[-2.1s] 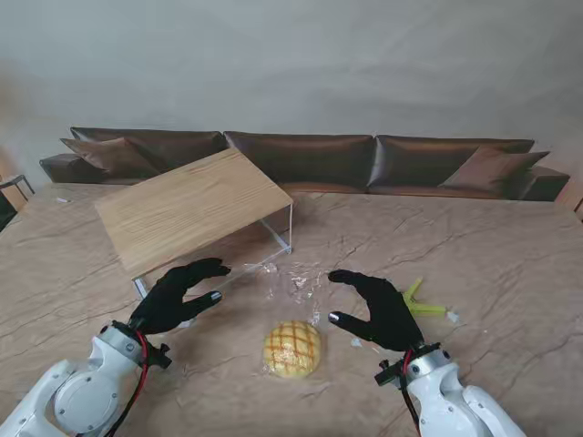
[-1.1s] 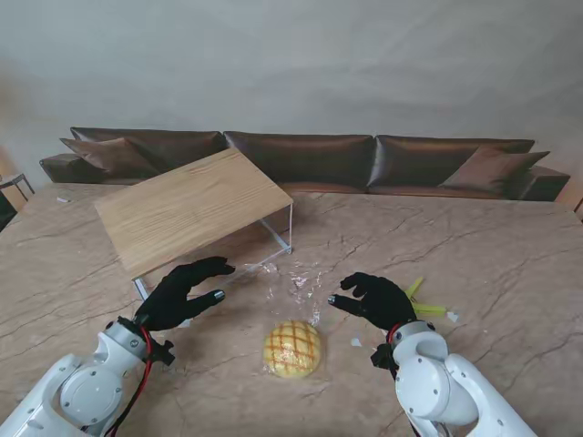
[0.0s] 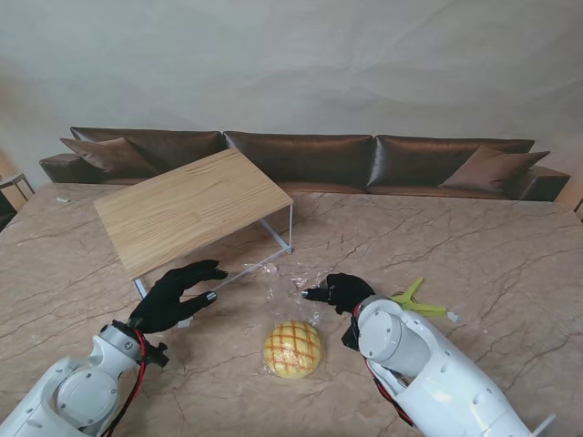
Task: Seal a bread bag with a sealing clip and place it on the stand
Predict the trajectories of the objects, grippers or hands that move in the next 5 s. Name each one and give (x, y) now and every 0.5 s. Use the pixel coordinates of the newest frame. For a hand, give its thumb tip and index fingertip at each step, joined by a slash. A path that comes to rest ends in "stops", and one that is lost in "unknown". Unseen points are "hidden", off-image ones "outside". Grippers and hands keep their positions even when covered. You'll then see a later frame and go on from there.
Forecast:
bread bun in clear plastic bag: (294, 325) (294, 328) (295, 321) (295, 314) (296, 311) stops
left hand: (216, 295)/(228, 274) (216, 295)/(228, 274) (223, 292)/(231, 271) (250, 298)/(248, 263) (273, 295)/(273, 265) (276, 285)/(280, 272) (280, 282)/(283, 275) (280, 281)/(282, 274) (280, 282)/(283, 274) (280, 285)/(284, 275) (280, 289)/(286, 276)
right hand: (302, 293)/(320, 287) (302, 296)/(306, 290) (306, 288)/(302, 282) (311, 282)/(302, 275) (310, 282)/(302, 274) (308, 283)/(299, 275) (316, 272)/(310, 267) (338, 259)/(332, 250) (318, 253)/(311, 242) (307, 289)/(309, 254) (307, 296)/(304, 276)

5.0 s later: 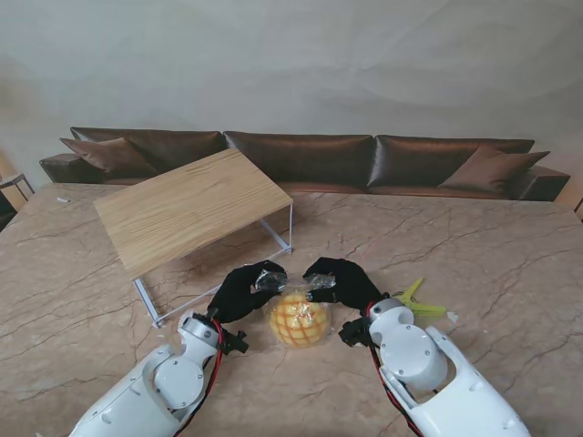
bread bun in clear plastic bag: (298, 310) (298, 310) (297, 309) (298, 309) (298, 310) (295, 307) (291, 306) (288, 307) (286, 307) stops
left hand: (280, 289)/(286, 276) (271, 294)/(276, 261) (265, 282)/(268, 246) (286, 286)/(285, 264) (281, 295)/(282, 281) (282, 288)/(280, 275) (276, 286)/(277, 274) (275, 288)/(275, 275) (273, 287)/(273, 275) (270, 286)/(271, 273) (268, 285)/(270, 272)
right hand: (307, 296)/(304, 276) (307, 293)/(303, 278) (308, 290)/(303, 277) (308, 290)/(301, 277) (307, 290)/(301, 277) (315, 285)/(307, 273) (318, 284)/(308, 265) (308, 288)/(303, 262) (316, 277)/(312, 269) (350, 280)/(344, 271) (394, 300)/(381, 282)

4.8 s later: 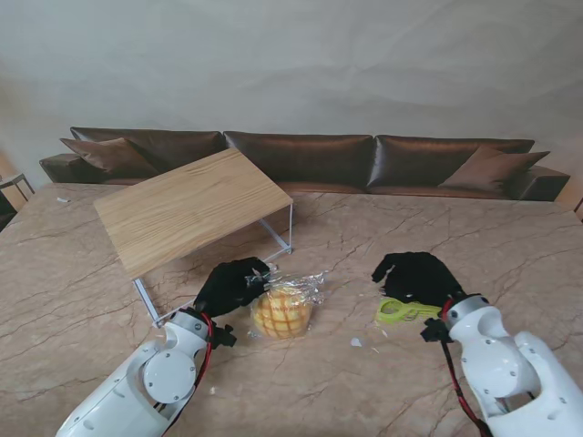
right hand: (381, 290)/(373, 279) (414, 317)/(392, 286) (420, 325)/(398, 288) (418, 325)/(396, 289) (413, 324)/(391, 290) (412, 324)/(390, 290) (413, 322)/(394, 287) (422, 328)/(401, 293) (421, 330)/(398, 296) (416, 327)/(393, 294) (409, 316)/(387, 293)

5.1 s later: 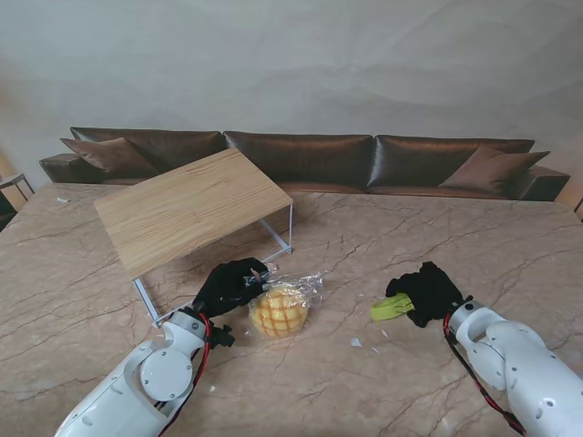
lime green sealing clip: (403, 302) (402, 298) (401, 296) (392, 290) (377, 297) (371, 292) (374, 297) (380, 287) (359, 262) (323, 262) (308, 279)
left hand: (267, 286)/(269, 273) (267, 286)/(269, 273) (267, 287)/(269, 274) (267, 288)/(269, 275) (265, 288)/(268, 275) (264, 289)/(266, 276) (268, 289)/(269, 276) (273, 289)/(274, 276) (277, 290)/(279, 276) stops
right hand: (408, 314)/(386, 293) (400, 310)/(387, 290) (392, 312)/(387, 288) (386, 308)/(380, 282) (376, 313)/(371, 286) (372, 309)/(369, 281) (377, 311)/(376, 284) (384, 297)/(385, 269) (367, 271)/(365, 241) (336, 268)/(326, 237) (327, 282)/(308, 251)

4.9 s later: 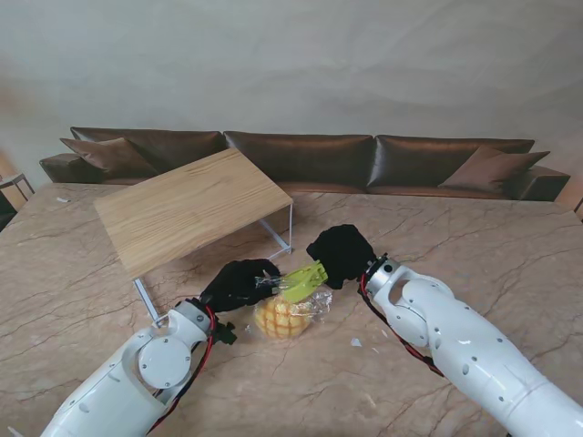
bread bun in clear plastic bag: (288, 309) (286, 310) (285, 310) (285, 306) (284, 303) (283, 295) (276, 260) (250, 220) (222, 182) (211, 188) (209, 192)
lime green sealing clip: (308, 279) (311, 280) (306, 283) (312, 275) (315, 269) (315, 261) (306, 220) (275, 178) (241, 139) (211, 149) (204, 153)
left hand: (278, 290)/(281, 276) (278, 290)/(281, 276) (278, 290)/(280, 276) (277, 289)/(280, 276) (276, 286)/(278, 272) (277, 277)/(278, 264) (267, 239)/(267, 226) (239, 197)/(237, 183) (208, 156)/(205, 142) (189, 173)/(187, 161) (186, 175)/(176, 158)
right hand: (326, 282)/(308, 250) (330, 283)/(310, 251) (324, 288)/(300, 254) (325, 292)/(296, 250) (343, 289)/(328, 236) (365, 295)/(363, 243) (371, 304)/(371, 255) (370, 306)/(369, 259) (367, 307)/(365, 261) (362, 307)/(358, 262) (360, 307)/(356, 261)

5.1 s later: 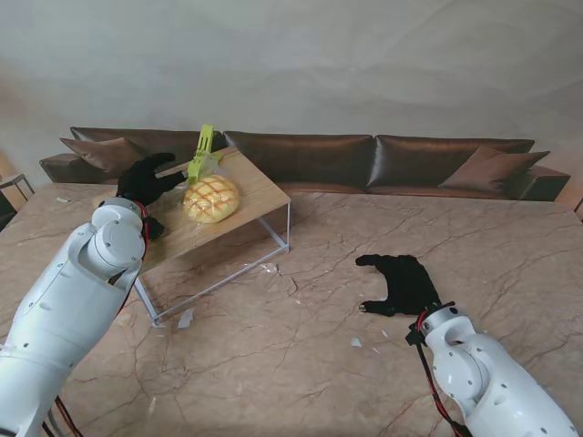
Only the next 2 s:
left hand: (186, 175)/(175, 157) (198, 178)/(189, 148) (229, 240)/(230, 205) (254, 279)/(257, 244) (255, 285)/(257, 250)
right hand: (360, 307)/(356, 261) (358, 300)/(356, 256) (353, 290)/(353, 247) (348, 293)/(343, 251) (345, 303)/(340, 259)

